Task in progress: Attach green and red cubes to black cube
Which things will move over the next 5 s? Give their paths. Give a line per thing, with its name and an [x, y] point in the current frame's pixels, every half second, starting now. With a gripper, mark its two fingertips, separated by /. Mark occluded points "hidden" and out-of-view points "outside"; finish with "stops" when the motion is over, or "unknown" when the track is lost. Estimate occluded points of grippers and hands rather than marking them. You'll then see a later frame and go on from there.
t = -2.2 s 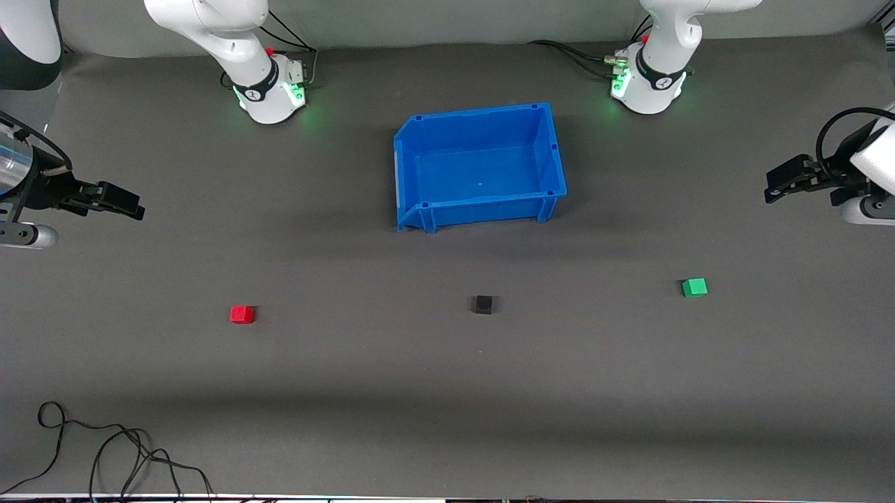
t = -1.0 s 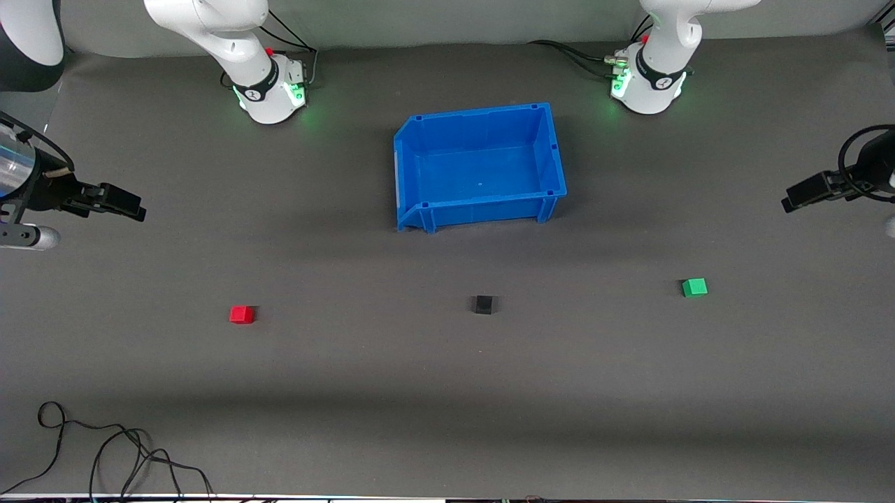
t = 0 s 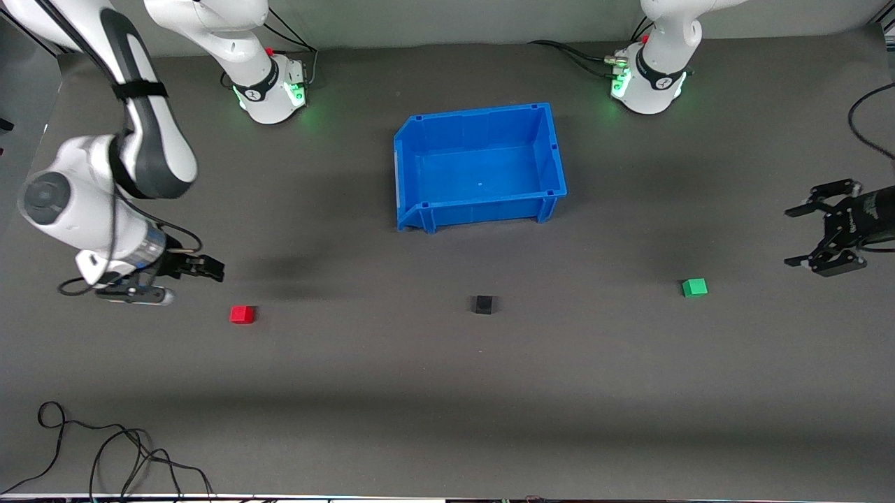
red cube: [242, 314] [242, 314] [242, 314] [242, 314] [242, 314] [242, 315] [242, 315] [255, 320] [296, 325] [345, 319] [392, 309]
green cube: [695, 288] [695, 288] [695, 288] [695, 288] [695, 288] [696, 288] [696, 289] [699, 292] [682, 300] [627, 307] [564, 309]
robot's left gripper: [786, 258]/[786, 214] [758, 275]/[749, 234] [731, 291]/[718, 253] [712, 297]/[699, 263] [702, 302]/[689, 268] [695, 295]/[689, 279] [695, 294]/[690, 281] [699, 298]/[694, 284] [697, 309]/[691, 294] [623, 318]/[619, 303] [558, 317]/[556, 302]
robot's right gripper: [181, 275]/[220, 278] [213, 287]/[248, 290] [221, 299]/[254, 302] [221, 313]/[254, 317] [230, 316]/[254, 320] [233, 318]/[252, 321] [234, 321]/[248, 323] [241, 326]/[254, 331] [284, 329]/[294, 340] [338, 318]/[345, 332] [389, 307]/[392, 323]

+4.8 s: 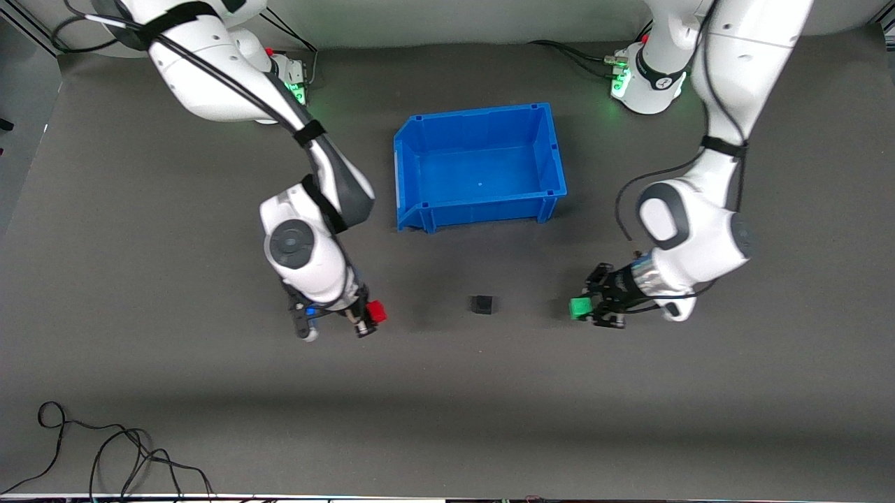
red cube: [375, 312] [422, 306] [446, 299] [460, 303] stops
green cube: [580, 307] [538, 312] [517, 310] [509, 312] [504, 309] [497, 307] stops
robot's left gripper: [578, 317]/[575, 302] [536, 321]/[534, 306] [515, 319]/[514, 305] [507, 320]/[506, 306] [501, 318]/[500, 304] [495, 316]/[494, 302] [494, 315]/[492, 301] [495, 321]/[491, 296] [524, 337]/[517, 300] [609, 330]/[615, 291] [699, 292]/[724, 261]
robot's right gripper: [370, 309]/[374, 324] [415, 300]/[417, 316] [440, 293]/[440, 308] [454, 297]/[453, 313] [461, 295]/[461, 310] [460, 296]/[460, 311] [459, 297]/[459, 312] [461, 289]/[461, 323] [439, 300]/[439, 339] [357, 270]/[370, 313] [241, 217]/[275, 255]

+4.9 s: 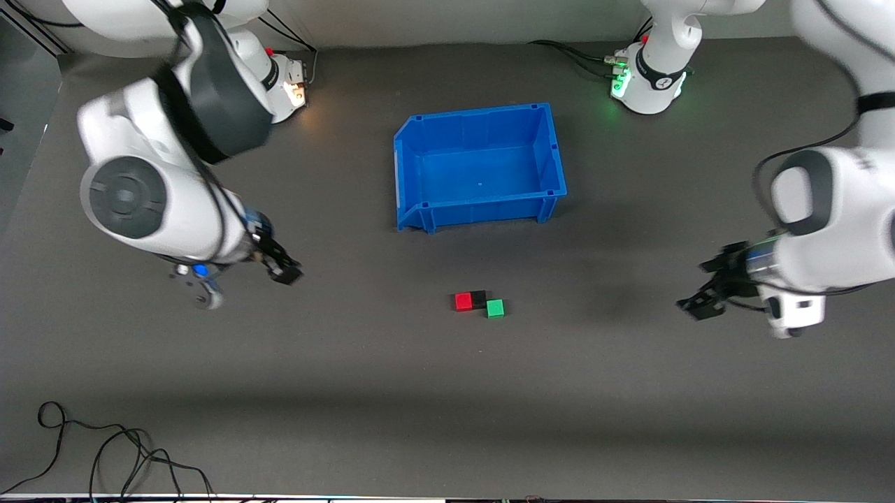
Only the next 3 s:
robot's left gripper: [678, 303]/[699, 268] [753, 264]/[795, 251] [763, 220]/[819, 216] [761, 202]/[822, 205] [763, 192]/[824, 195] stops
robot's right gripper: [264, 226]/[295, 266] [149, 204]/[194, 235] [79, 220]/[134, 233] [87, 237]/[140, 242] [85, 239]/[138, 242] [71, 231]/[123, 234] [89, 221]/[141, 225]

